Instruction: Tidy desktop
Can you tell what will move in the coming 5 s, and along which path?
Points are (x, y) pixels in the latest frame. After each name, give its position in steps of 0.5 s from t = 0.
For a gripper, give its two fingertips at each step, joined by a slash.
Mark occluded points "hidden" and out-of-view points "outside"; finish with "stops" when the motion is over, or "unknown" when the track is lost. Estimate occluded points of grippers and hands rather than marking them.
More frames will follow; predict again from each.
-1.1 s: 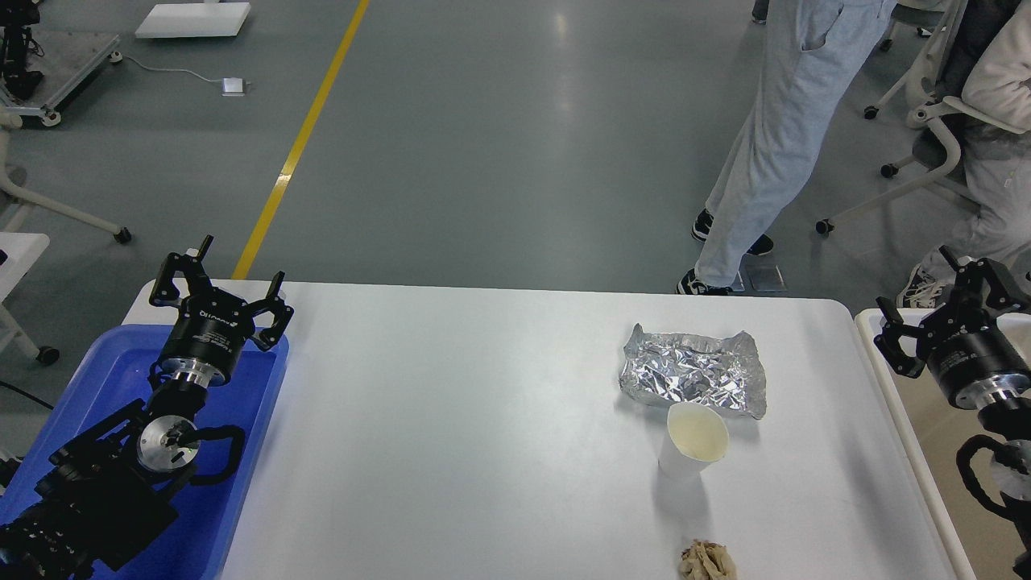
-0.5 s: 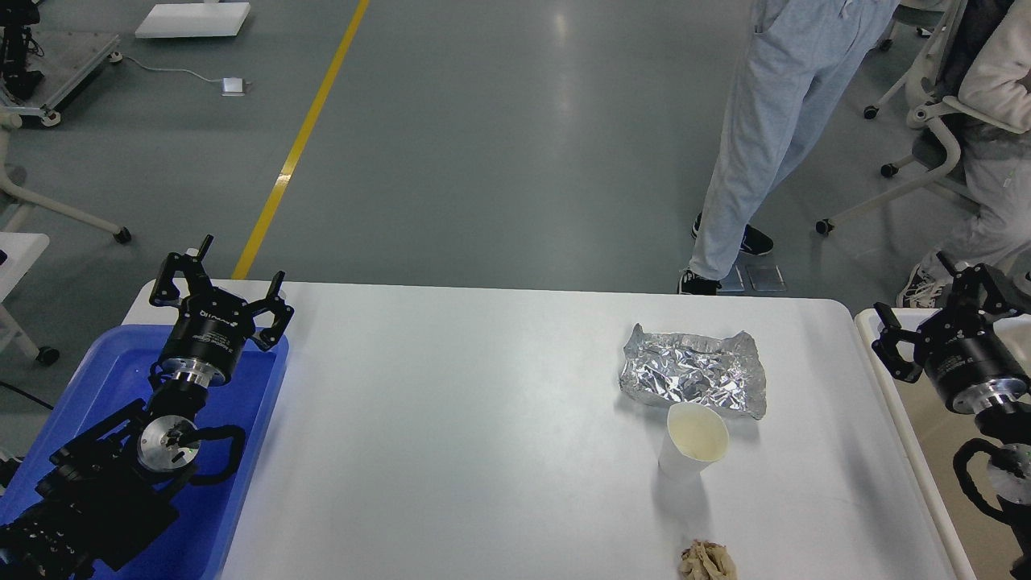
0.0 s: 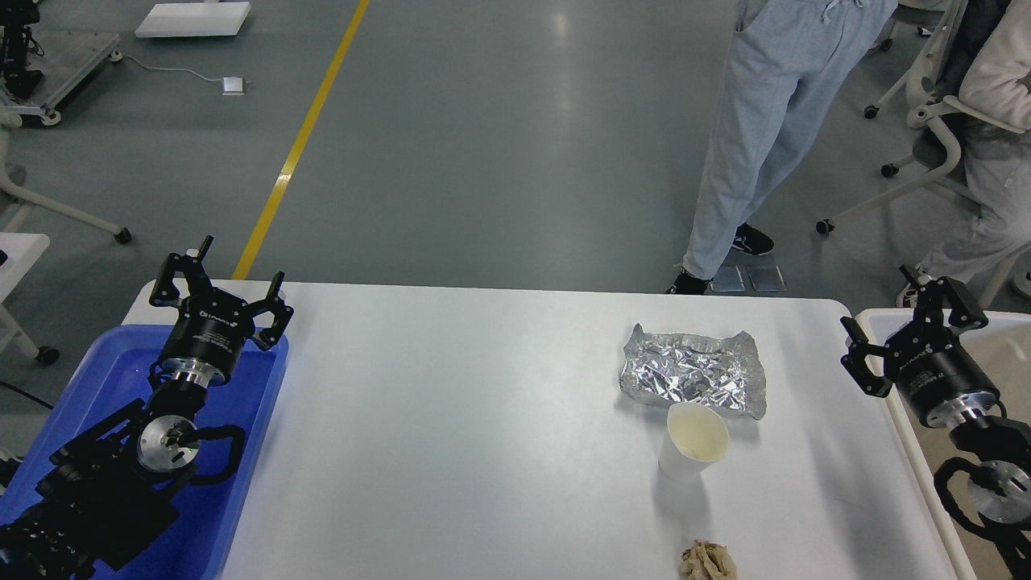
white paper cup: (691, 441) (691, 441) (691, 441) (691, 441) (691, 441) (689, 441) (687, 439) (696, 415) (718, 375) (774, 304) (840, 251)
robot's right gripper: (919, 265)/(861, 310) (873, 242)/(834, 299) (745, 298)/(772, 333) (662, 382)/(708, 372) (686, 415)/(733, 393) (686, 417)/(721, 401) (692, 411)/(692, 411) (692, 406)/(692, 406) (716, 358)/(716, 358) (777, 263)/(777, 263) (843, 221)/(843, 221)

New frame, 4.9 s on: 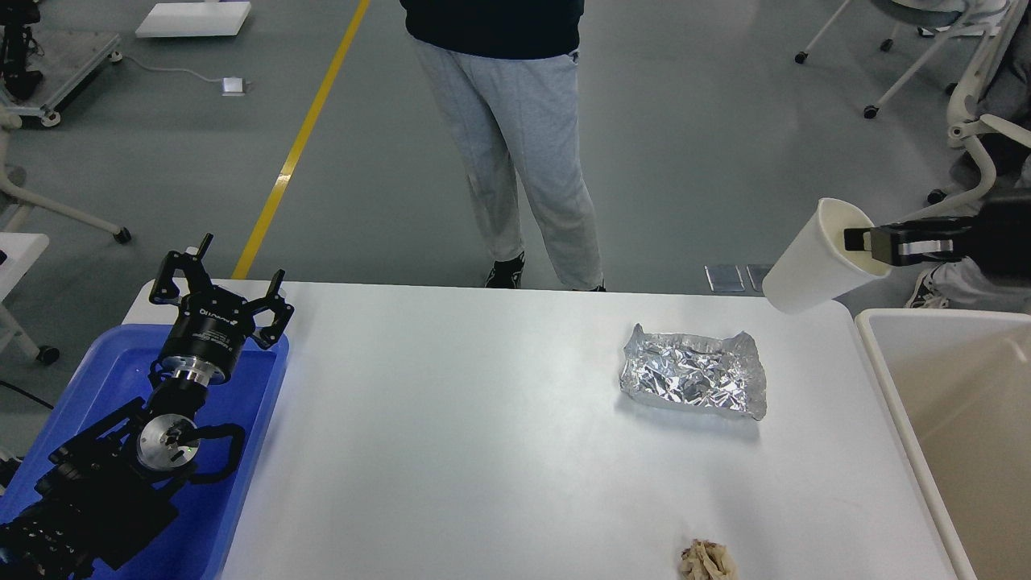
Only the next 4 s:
white paper cup: (823, 258) (925, 251) (1009, 312) (1023, 391) (1022, 428) (1023, 435) hidden hidden hidden
robot's right gripper: (825, 225)/(825, 225) (988, 205)/(988, 205) outside outside outside outside outside outside outside/(973, 351)

